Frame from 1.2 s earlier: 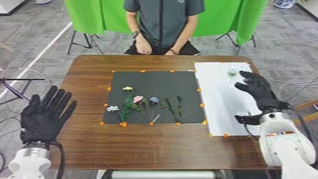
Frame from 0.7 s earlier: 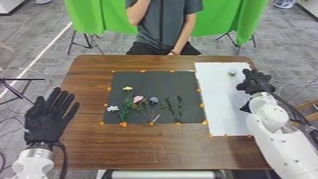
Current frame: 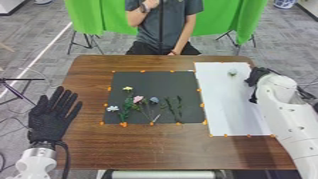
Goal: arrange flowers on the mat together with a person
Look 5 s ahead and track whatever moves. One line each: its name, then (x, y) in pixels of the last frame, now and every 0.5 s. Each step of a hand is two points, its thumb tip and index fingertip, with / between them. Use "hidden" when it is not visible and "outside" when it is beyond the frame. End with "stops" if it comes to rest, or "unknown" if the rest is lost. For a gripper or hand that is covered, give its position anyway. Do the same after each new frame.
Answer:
dark blue flower: hidden (236, 81) (223, 79) hidden (175, 94) (175, 96) (174, 99) stops
left robot hand: (81, 102)/(76, 94) (81, 103)/(76, 94) (82, 103)/(77, 94) (82, 102)/(78, 94) (82, 102)/(78, 94) (82, 102)/(78, 94) (82, 102)/(77, 94) (79, 103)/(74, 94) (74, 101)/(68, 92) (72, 98)/(67, 89) (70, 92)/(66, 84)
right robot hand: (246, 85)/(246, 80) (236, 85)/(234, 79) (205, 83)/(201, 77) (178, 86)/(174, 78) (177, 94)/(173, 86) (178, 95)/(174, 87) (180, 95)/(175, 85) (190, 77)/(189, 62) (198, 76)/(199, 61) (203, 86)/(206, 77) (216, 89)/(220, 79)
human hand on the left: (156, 0)/(160, 2) (142, 49)/(140, 54) (141, 50)/(140, 54) (141, 50)/(140, 54) (141, 50)/(140, 54) (141, 50)/(140, 54) (141, 50)/(140, 54) (141, 50)/(140, 54) (141, 50)/(140, 54) (152, 49)/(152, 53) (179, 46)/(181, 52)

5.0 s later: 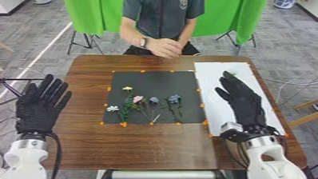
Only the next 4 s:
pale bluish-white rose: (233, 72) (233, 72) (202, 99) (194, 105) stops
left robot hand: (70, 92)/(66, 84) (70, 94)/(65, 86) (71, 95)/(67, 86) (75, 94)/(71, 85) (78, 93)/(74, 84) (77, 93)/(73, 85) (74, 93)/(69, 84) (71, 90)/(66, 81) (69, 87)/(65, 79)
right robot hand: (216, 89)/(220, 79) (228, 97)/(235, 87) (209, 88)/(214, 77) (202, 81)/(207, 70) (200, 76)/(205, 63) (198, 75)/(203, 62) (199, 74)/(204, 62) (199, 76)/(205, 63) (200, 79)/(205, 66)
human hand on the left: (179, 46)/(181, 52) (220, 67)/(223, 69) (205, 94)/(207, 100) (174, 81)/(174, 87) (143, 57)/(139, 61) (134, 53)/(131, 56) stops

